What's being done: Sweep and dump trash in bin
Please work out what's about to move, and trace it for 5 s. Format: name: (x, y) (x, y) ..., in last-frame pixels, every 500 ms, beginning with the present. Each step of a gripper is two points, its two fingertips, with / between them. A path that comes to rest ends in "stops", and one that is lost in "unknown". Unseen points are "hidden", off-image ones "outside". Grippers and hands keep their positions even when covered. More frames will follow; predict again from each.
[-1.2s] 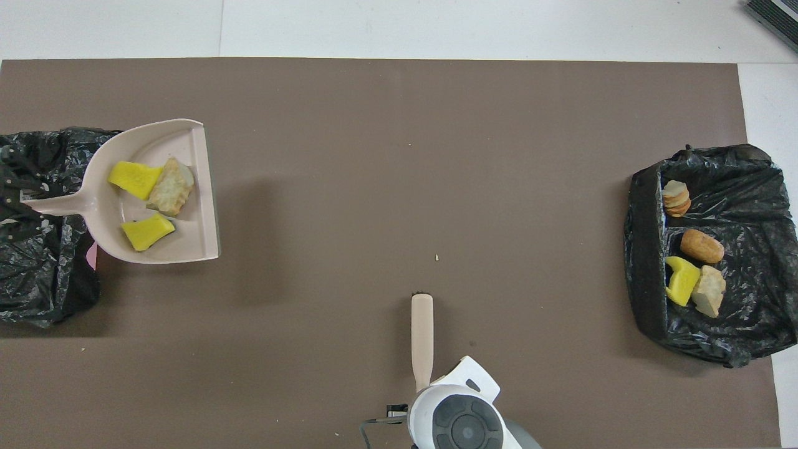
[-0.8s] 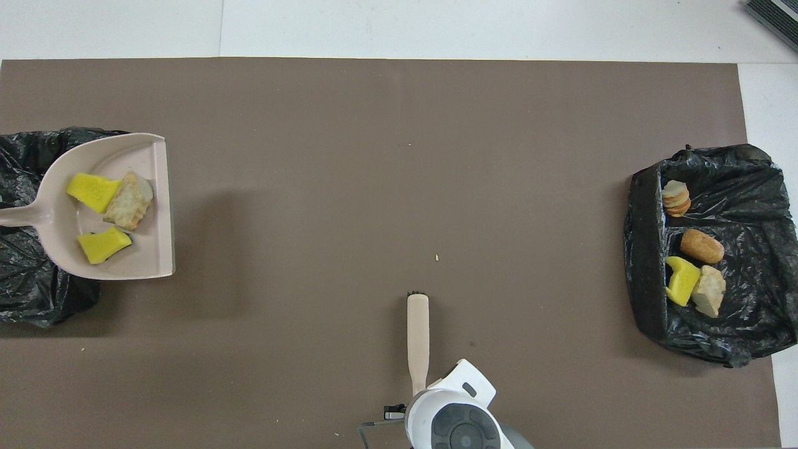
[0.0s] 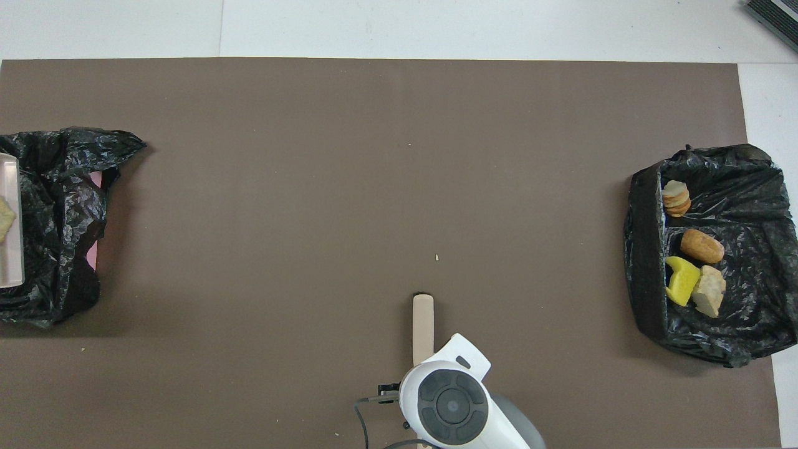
pale pink dustpan: (0, 222) hidden hidden hidden (35, 198) (83, 191) (160, 187) (224, 191) (309, 187) (372, 181) (379, 178)
beige bread chunk: (0, 220) (31, 224) (50, 227) (50, 227) hidden hidden (50, 227) hidden hidden (50, 227) (50, 227)
robot's left gripper: outside outside outside outside outside (27, 249)/(8, 238) (160, 254)/(141, 248) (287, 252)/(269, 250) (379, 250)/(363, 250) (382, 240)/(366, 240) (387, 233)/(372, 234)
robot's right gripper: (439, 390)/(401, 391) (479, 346)/(425, 346) (581, 296)/(524, 292) (649, 258)/(588, 257) (727, 239)/(661, 237) (775, 224)/(705, 219) (792, 228)/(720, 223) outside/(723, 234) stops

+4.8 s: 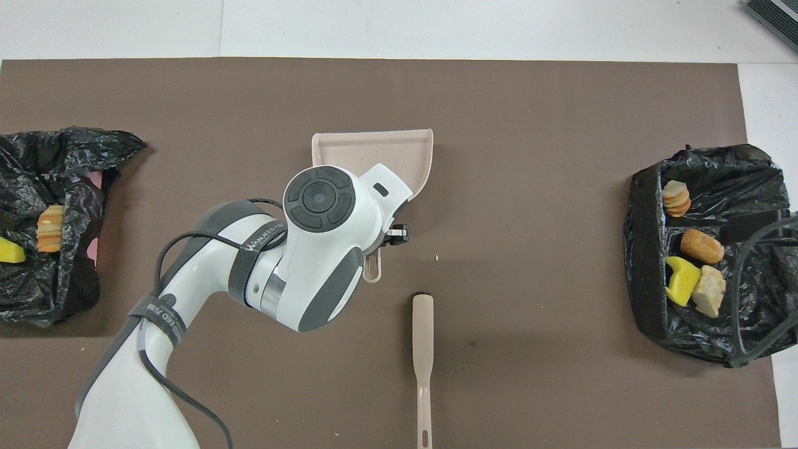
pale pink dustpan: (373, 180) (386, 177) (391, 181) stops
robot's left gripper: (385, 236)/(369, 237) (395, 235)/(380, 236) (404, 228)/(363, 230) (347, 199)/(297, 205) (241, 185)/(186, 179) (147, 195)/(91, 181) (102, 204)/(43, 193) (85, 216)/(20, 209) (81, 220)/(15, 213) stops

